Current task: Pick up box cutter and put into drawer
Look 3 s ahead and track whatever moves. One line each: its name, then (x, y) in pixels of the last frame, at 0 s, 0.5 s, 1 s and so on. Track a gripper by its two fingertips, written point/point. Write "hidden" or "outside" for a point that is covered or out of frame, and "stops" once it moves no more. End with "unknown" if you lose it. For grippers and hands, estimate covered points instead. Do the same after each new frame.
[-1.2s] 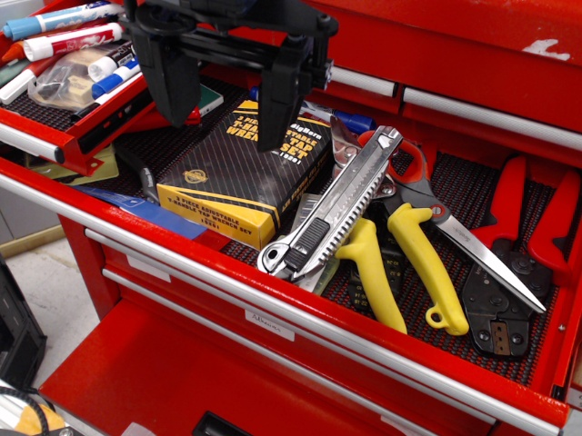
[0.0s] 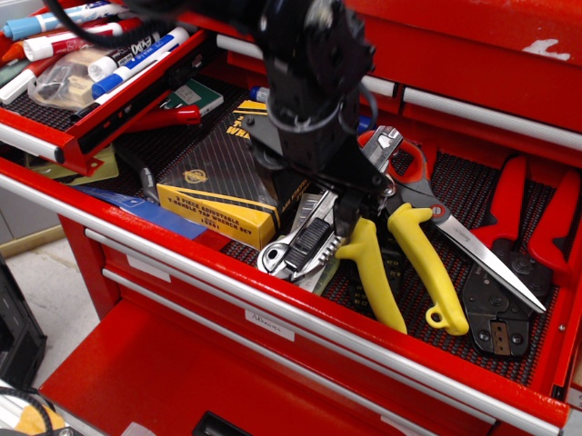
silver box cutter: (333, 207) (331, 207) (330, 207) (280, 154) (198, 65) (110, 28) (62, 32)
black robot gripper: (277, 205)/(344, 236) (297, 206)/(348, 235) (316, 207)/(351, 233) (279, 155)/(304, 179) (206, 69)/(224, 91) (115, 36)/(129, 56) (69, 40)/(84, 59)

